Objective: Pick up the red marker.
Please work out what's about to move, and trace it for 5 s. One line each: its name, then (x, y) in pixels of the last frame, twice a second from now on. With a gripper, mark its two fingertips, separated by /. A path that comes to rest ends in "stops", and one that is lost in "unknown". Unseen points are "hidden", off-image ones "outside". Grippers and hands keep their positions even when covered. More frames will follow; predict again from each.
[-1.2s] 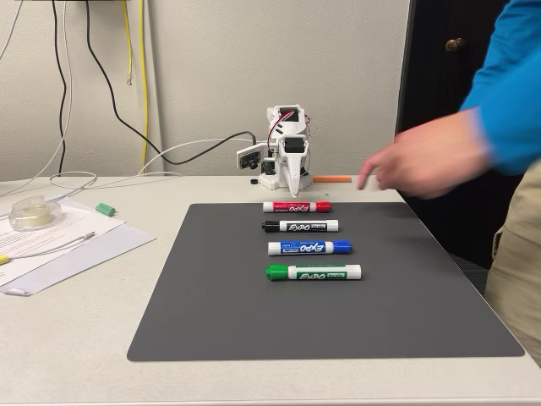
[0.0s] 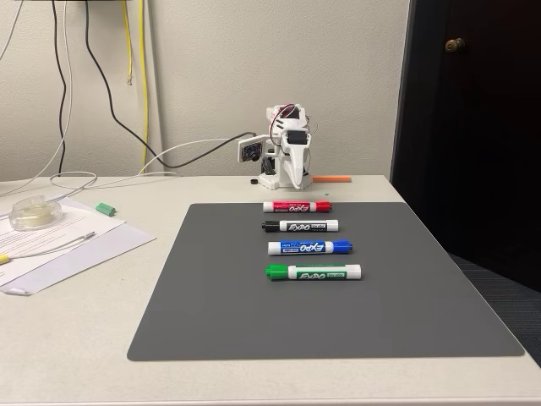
white robot gripper: (298, 189)/(298, 187) (296, 181)/(295, 179) (295, 177)/(294, 176) (295, 183)/(293, 181) (294, 189)/(292, 187) (295, 193)/(290, 191) (295, 198)/(288, 196) (294, 199)/(287, 197) (293, 202)/(285, 200) (292, 206)/(282, 203) (295, 212)/(285, 208)

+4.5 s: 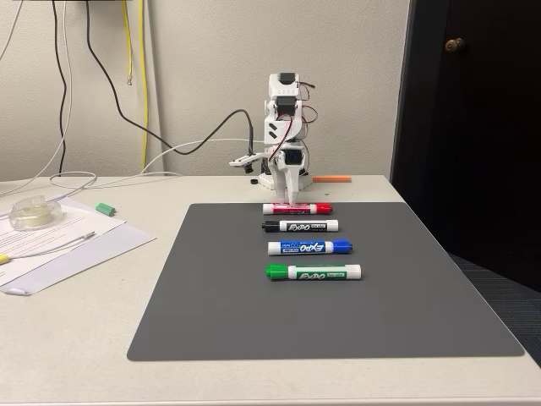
red marker: (298, 209) (298, 212) (299, 216) (299, 218) (299, 218) (298, 217) (301, 183) (302, 144) (298, 136) (294, 127) (291, 119)
white robot gripper: (292, 206)/(282, 203) (295, 212)/(285, 208) (297, 218)/(288, 213) (299, 222)/(291, 217) (299, 222)/(292, 217) (299, 222)/(292, 217) (302, 185)/(297, 184) (302, 141)/(298, 146) (297, 132)/(294, 139) (292, 123)/(291, 131) (287, 113)/(287, 124)

